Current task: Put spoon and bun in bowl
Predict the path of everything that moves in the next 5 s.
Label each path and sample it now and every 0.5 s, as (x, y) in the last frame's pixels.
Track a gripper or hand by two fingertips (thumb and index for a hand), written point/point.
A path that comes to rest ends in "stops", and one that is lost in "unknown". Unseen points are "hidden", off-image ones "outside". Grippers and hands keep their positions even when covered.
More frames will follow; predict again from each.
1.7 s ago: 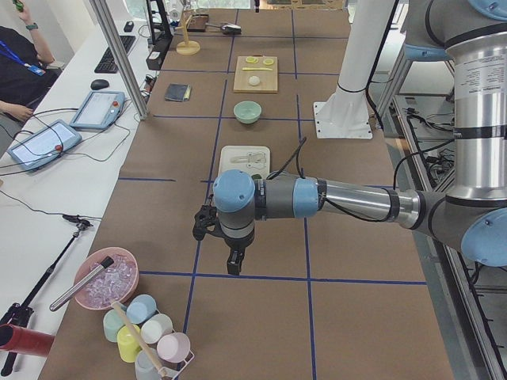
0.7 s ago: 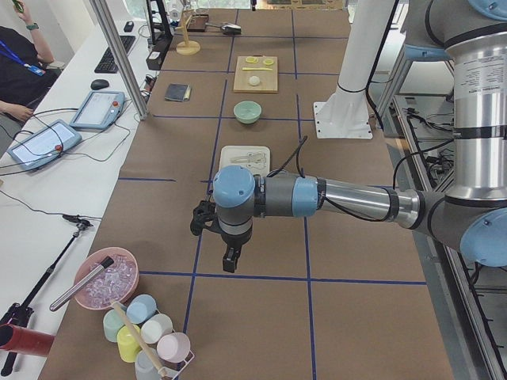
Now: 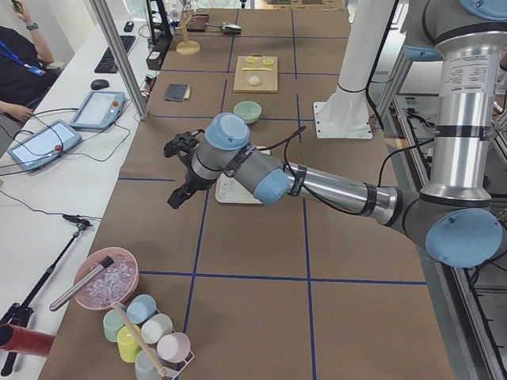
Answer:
white spoon: hidden hidden hidden (246, 159) (246, 159) (246, 159) (246, 156) (243, 141) (240, 126) (239, 117) (240, 114)
robot's left gripper: (177, 203)/(198, 186) (202, 176)/(216, 157) (222, 170)/(227, 152) (232, 161)/(233, 148) (241, 163)/(242, 152) (243, 165)/(244, 155) (243, 161)/(243, 158) (241, 152)/(241, 149) (239, 129)/(238, 127) (236, 120)/(235, 118) (239, 116)/(237, 114)

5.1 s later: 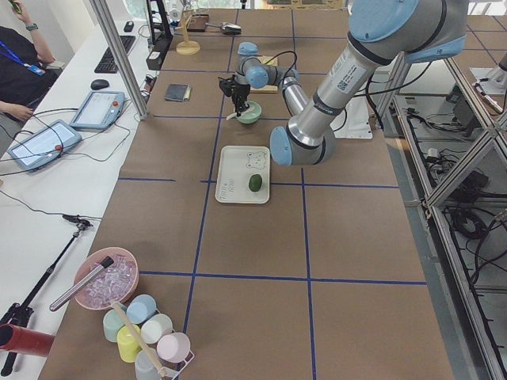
human hand (raised, with wristwatch) on the right: (15, 10)/(14, 3) (15, 11)/(13, 4) (16, 12)/(12, 5) (17, 15)/(12, 8) (23, 22)/(17, 14) (27, 21)/(20, 12) (28, 26)/(21, 18) (28, 34)/(21, 26) (25, 34)/(17, 26) (19, 28)/(12, 20) (13, 21)/(6, 13)
robot's left gripper: (239, 116)/(237, 114) (241, 115)/(239, 112) (244, 117)/(241, 111) (239, 123)/(243, 111) (202, 144)/(215, 134) (177, 202)/(190, 184) (197, 256)/(208, 231) (217, 282)/(225, 254) (221, 283)/(229, 255) stops
robot's right gripper: (243, 10)/(242, 4) (243, 10)/(242, 4) (243, 10)/(241, 4) (241, 13)/(238, 7) (242, 21)/(240, 16) (242, 39)/(241, 33) (250, 63)/(248, 55) (259, 79)/(256, 69) (255, 82)/(253, 72) (252, 85)/(250, 74) (251, 85)/(249, 78)

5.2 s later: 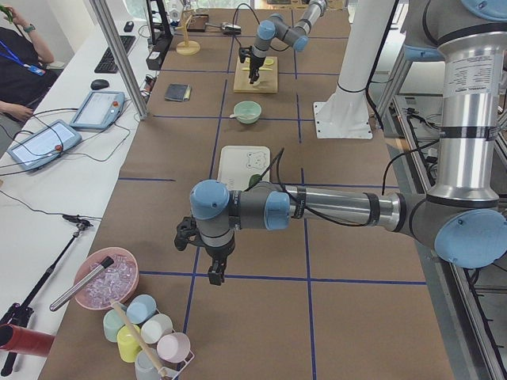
round white bun: (254, 80) (252, 81) (249, 83) (247, 94) (246, 109) stops
robot's left gripper: (221, 280)/(229, 252) (220, 279)/(229, 251) (220, 279)/(229, 251) (220, 277)/(228, 249) (219, 276)/(228, 248) (219, 276)/(228, 248) (222, 278)/(230, 250) (223, 277)/(231, 249) (221, 274)/(230, 246) (222, 273)/(230, 245) (222, 266)/(231, 239)
robot's right gripper: (250, 84)/(249, 79) (249, 82)/(249, 81) (246, 84)/(246, 83) (242, 99)/(242, 98) (241, 107)/(242, 103) (241, 108)/(242, 96) (230, 80)/(228, 69) (224, 39)/(220, 30) (245, 20)/(242, 12) (254, 17)/(252, 11) (255, 18)/(254, 12)

